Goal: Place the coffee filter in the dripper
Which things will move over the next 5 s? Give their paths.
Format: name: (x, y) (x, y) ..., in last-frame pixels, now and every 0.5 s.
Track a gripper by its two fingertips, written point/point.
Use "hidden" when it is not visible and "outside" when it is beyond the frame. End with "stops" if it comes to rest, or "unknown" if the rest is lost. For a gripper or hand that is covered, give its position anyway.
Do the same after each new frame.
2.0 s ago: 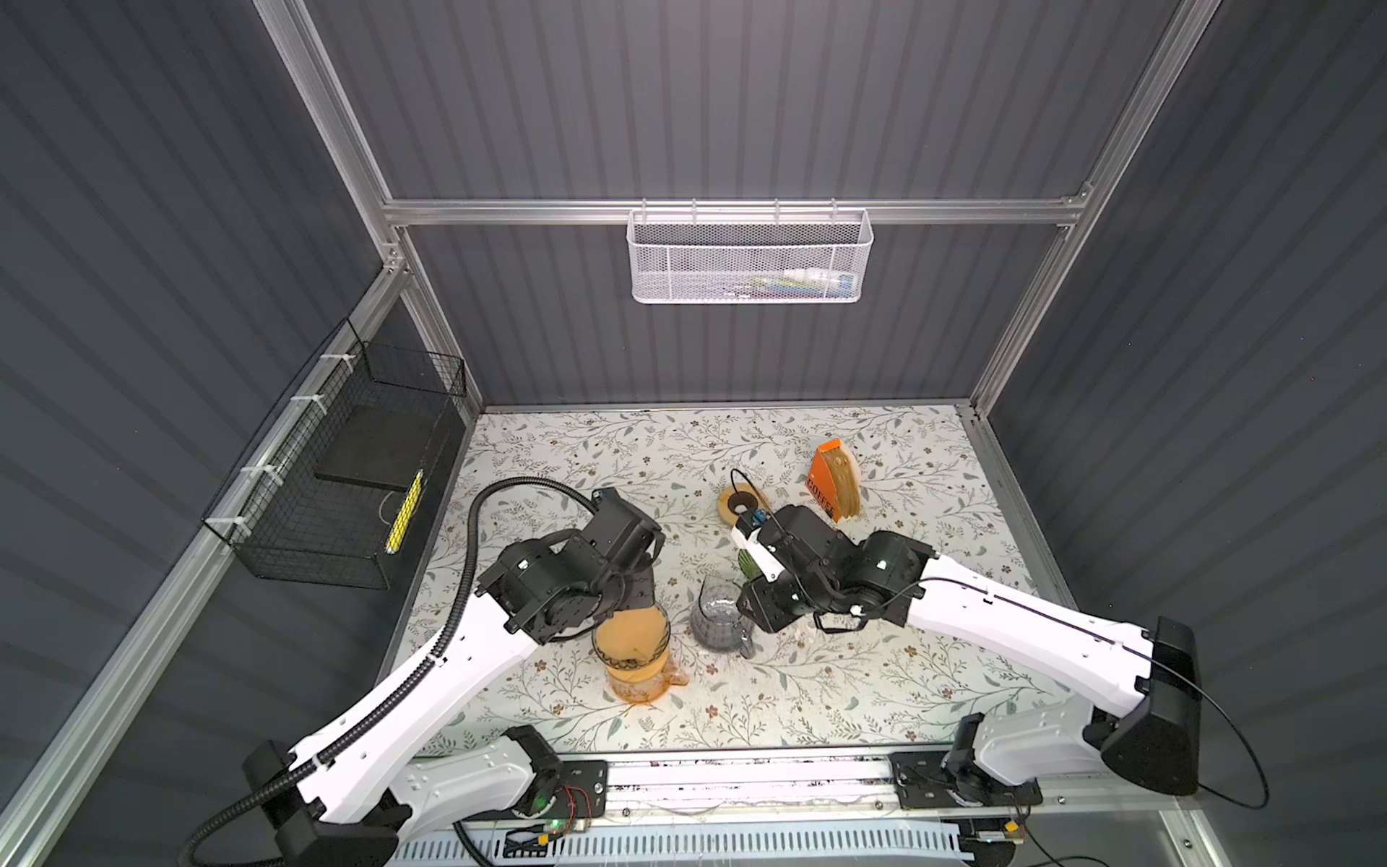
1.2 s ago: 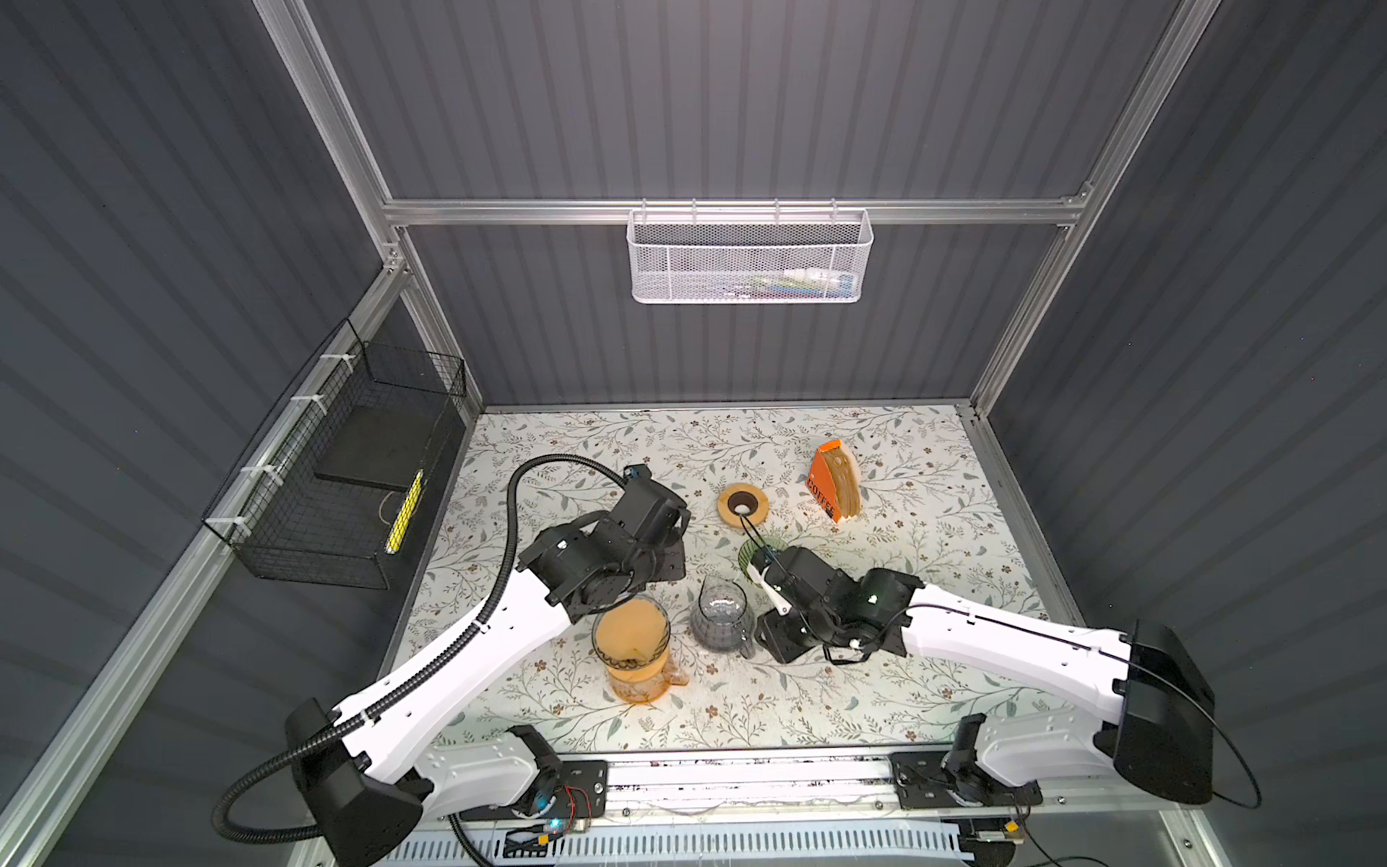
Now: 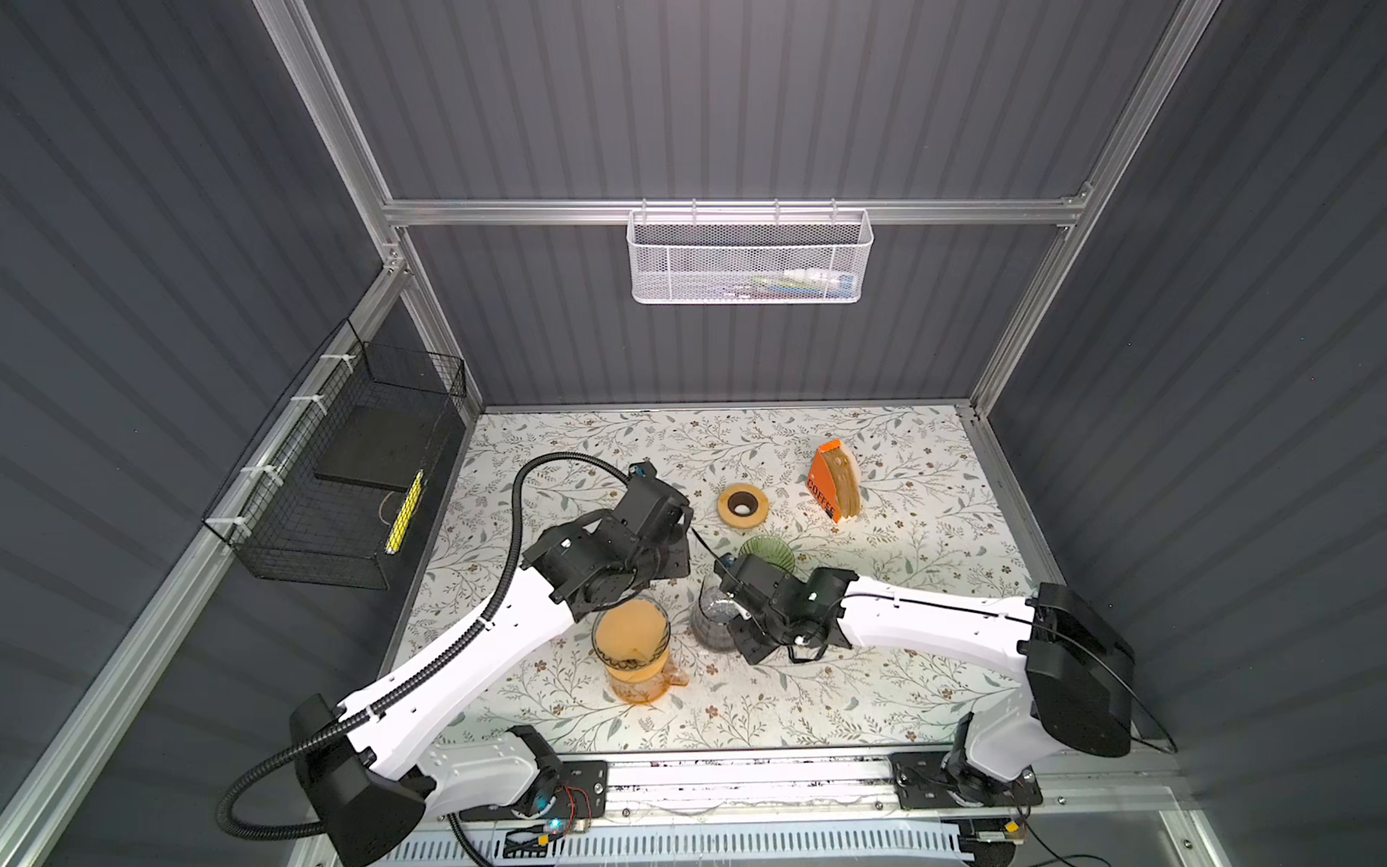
gray glass pitcher: (722, 616) (726, 618) (750, 648) (763, 665) (761, 665) (767, 668) stops
robot's left gripper: (661, 547)/(683, 545) (660, 546)/(682, 544) (660, 547)/(681, 546) (660, 548)/(681, 546) (660, 549)/(681, 548) (660, 550)/(681, 548) (660, 550)/(681, 548) (653, 546)/(676, 546) (646, 508)/(670, 505) (643, 469)/(665, 464) (635, 456)/(655, 448)
robot's right gripper: (736, 637)/(749, 628) (743, 639)/(749, 634) (772, 667)/(778, 662) (789, 689)/(795, 684) (786, 692)/(795, 686) (810, 702)/(829, 691) (815, 688)/(836, 678) (811, 646)/(836, 638) (791, 528)/(818, 524) (761, 474)/(785, 473) (753, 497)/(777, 496)

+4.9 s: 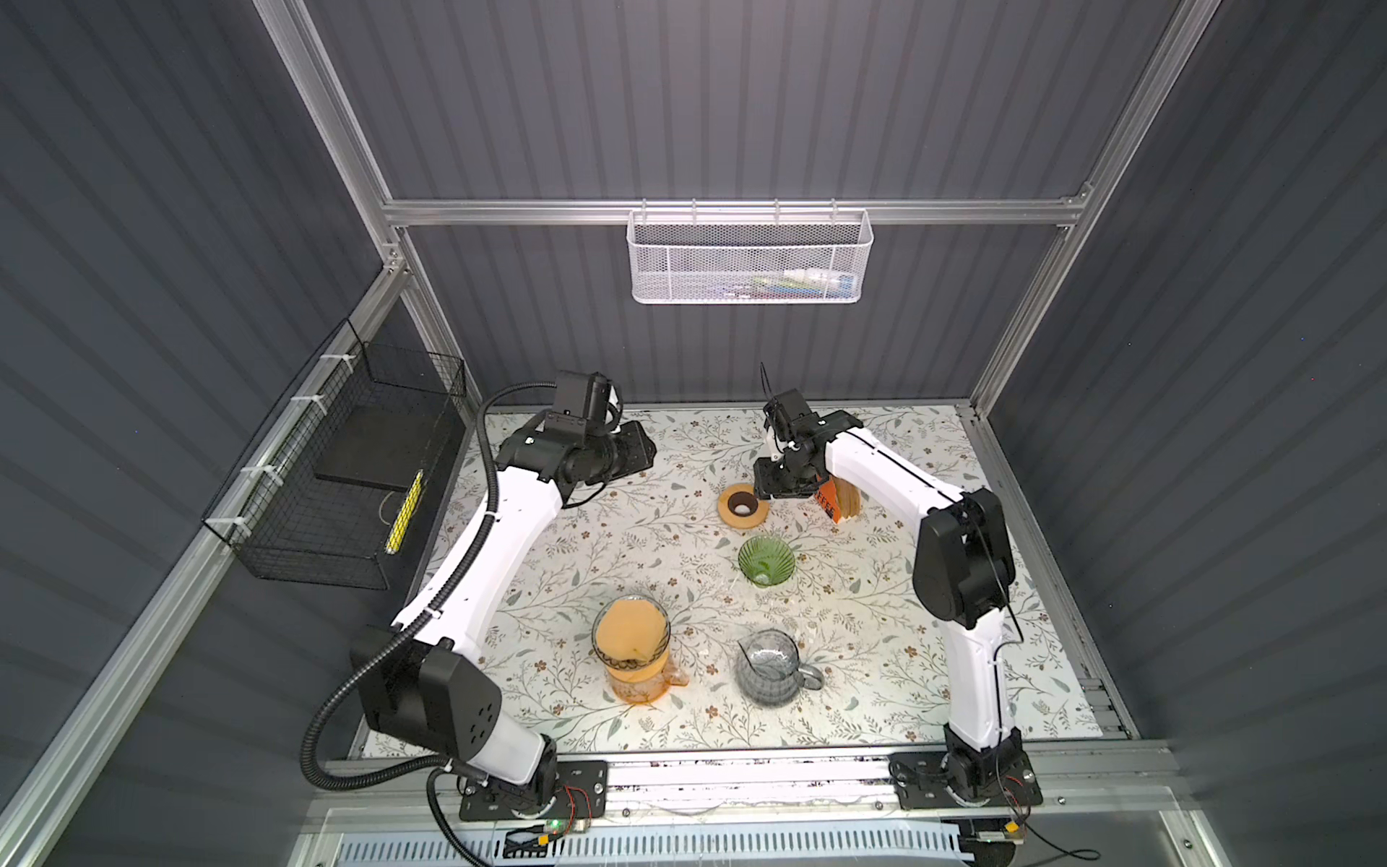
wooden dripper ring: (743, 505) (743, 505) (743, 505) (746, 507) (744, 507) (743, 502) (747, 475) (746, 491) (758, 556) (774, 609) (775, 636)
robot's left gripper: (632, 455)/(653, 448) (635, 456)/(655, 448) (630, 462)/(650, 454) (624, 463)/(643, 455) (620, 462)/(640, 454) (619, 462)/(639, 453) (615, 459)/(636, 450) (618, 455)/(638, 446) (610, 473)/(631, 464) stops
robot's right gripper: (754, 494)/(778, 493) (749, 502)/(772, 501) (749, 506)/(770, 506) (747, 513)/(767, 513) (749, 510)/(764, 510) (751, 509)/(765, 508) (752, 475)/(767, 475) (754, 480)/(771, 479) (767, 556)/(784, 551) (788, 614)/(805, 609) (782, 635)/(800, 630)

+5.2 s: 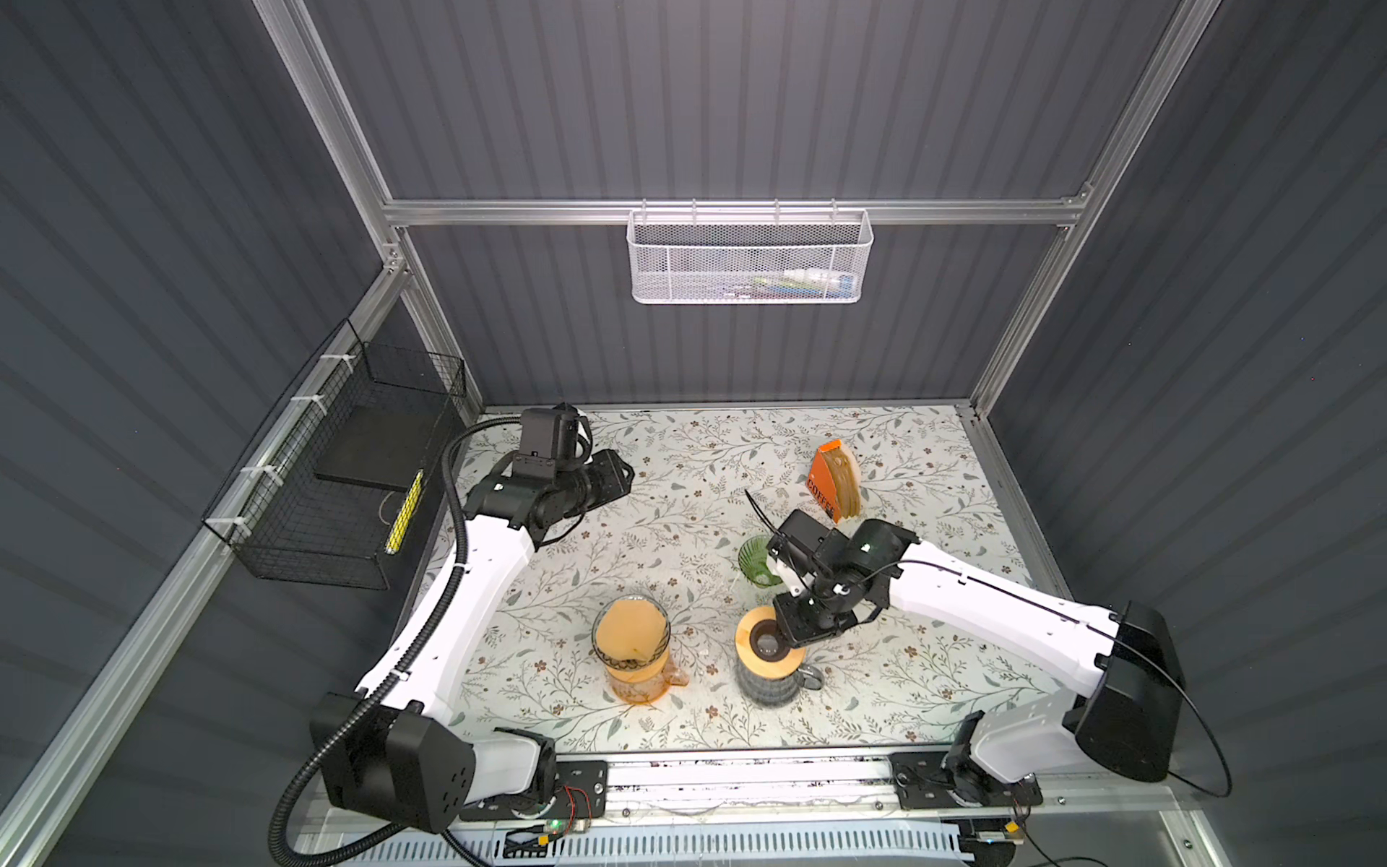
robot's left gripper: (610, 481)/(630, 471) (610, 484)/(631, 475) (610, 484)/(631, 475) (610, 484)/(631, 475) (609, 484)/(630, 475) (608, 486)/(629, 476) (623, 492)/(641, 484) (658, 506)/(677, 501) (672, 515)/(690, 510) stops
robot's right gripper: (780, 640)/(798, 635) (782, 647)/(799, 642) (782, 648)/(799, 643) (783, 647)/(801, 642) (783, 650)/(805, 643) (784, 635)/(808, 628) (787, 592)/(814, 586) (802, 563)/(828, 563) (788, 567)/(812, 568) (784, 569)/(802, 571) (785, 570)/(794, 570)

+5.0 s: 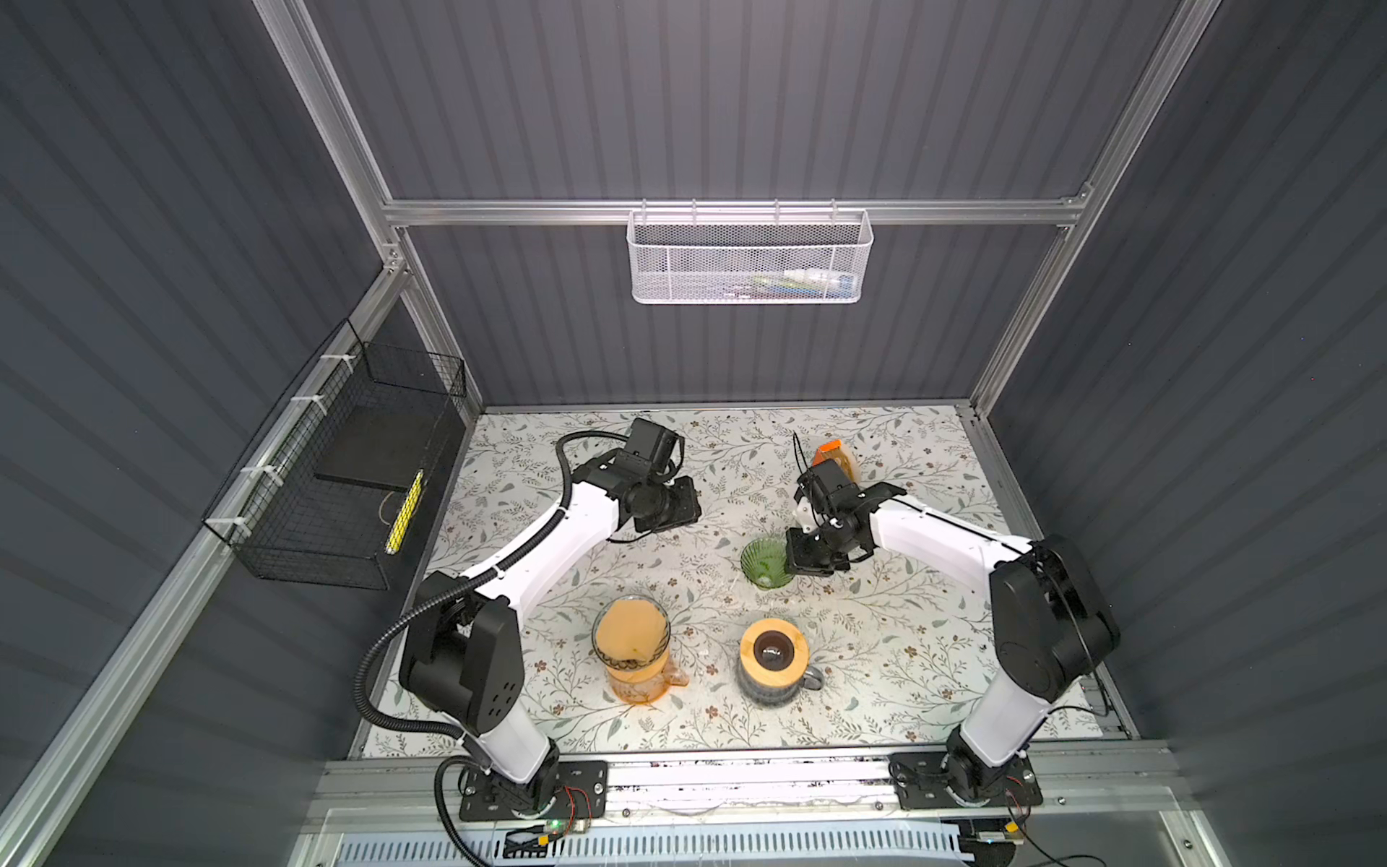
green ribbed glass dripper: (767, 561) (767, 559) (774, 546) (791, 544) (795, 589) (783, 617) (776, 634) stops
robot's left gripper: (683, 516)/(700, 511) (683, 515)/(700, 511) (682, 507)/(699, 503) (705, 527)/(724, 525) (714, 538)/(732, 538) (715, 568)/(732, 569) (706, 591)/(723, 592) (712, 604)/(728, 605) (729, 618)/(744, 620) (739, 632)/(750, 634) (746, 633)/(748, 633)
robot's right gripper: (785, 570)/(794, 570) (784, 566)/(786, 566) (790, 552)/(792, 552) (807, 547)/(809, 547) (815, 593)/(816, 593) (803, 618)/(805, 617) (796, 633)/(798, 633) stops

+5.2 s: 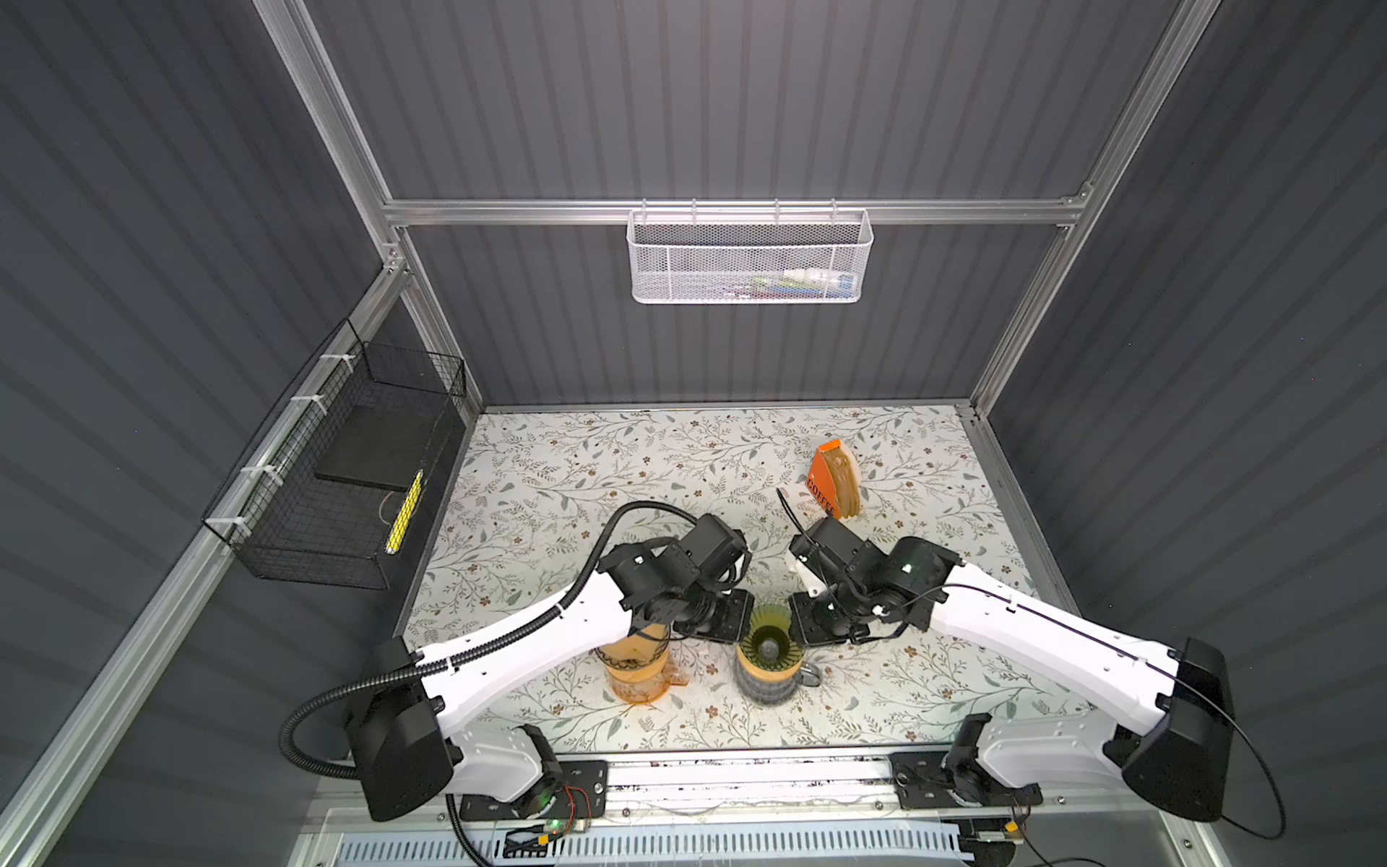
robot's left gripper: (746, 632)/(748, 633) (747, 631)/(749, 632) (748, 631)/(749, 631) (749, 630)/(750, 630) (748, 628)/(749, 628) (747, 629)/(748, 629) (747, 632)/(751, 633) (740, 631)/(750, 633) (743, 622)/(753, 624) (732, 611)/(743, 613) (721, 557)/(736, 560)
robot's right gripper: (793, 636)/(795, 635) (793, 637)/(794, 637) (792, 637)/(794, 637) (791, 637)/(793, 637) (791, 634)/(793, 634) (791, 634)/(793, 634) (791, 639)/(796, 638) (788, 635)/(798, 633) (788, 624)/(802, 622) (795, 604)/(811, 601) (828, 561)/(845, 560)

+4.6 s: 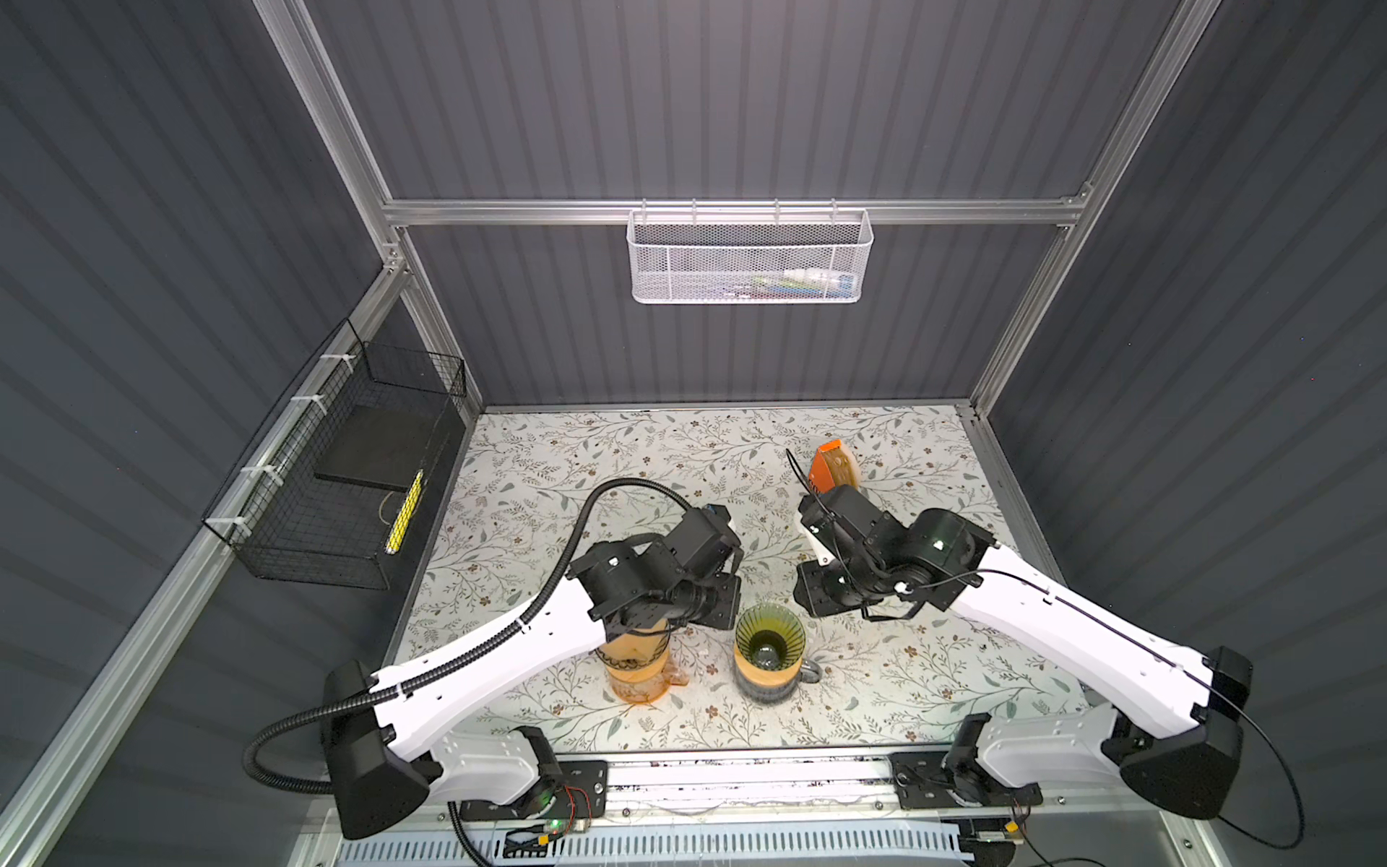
robot's left gripper: (725, 601)/(737, 603) (727, 543)/(742, 545) (729, 483)/(744, 482) (709, 468)/(723, 466) (701, 464)/(714, 461) stops
robot's right gripper: (796, 597)/(811, 594) (838, 549)/(855, 548) (849, 517)/(856, 518) (847, 506)/(853, 506) (835, 496)/(841, 497) stops

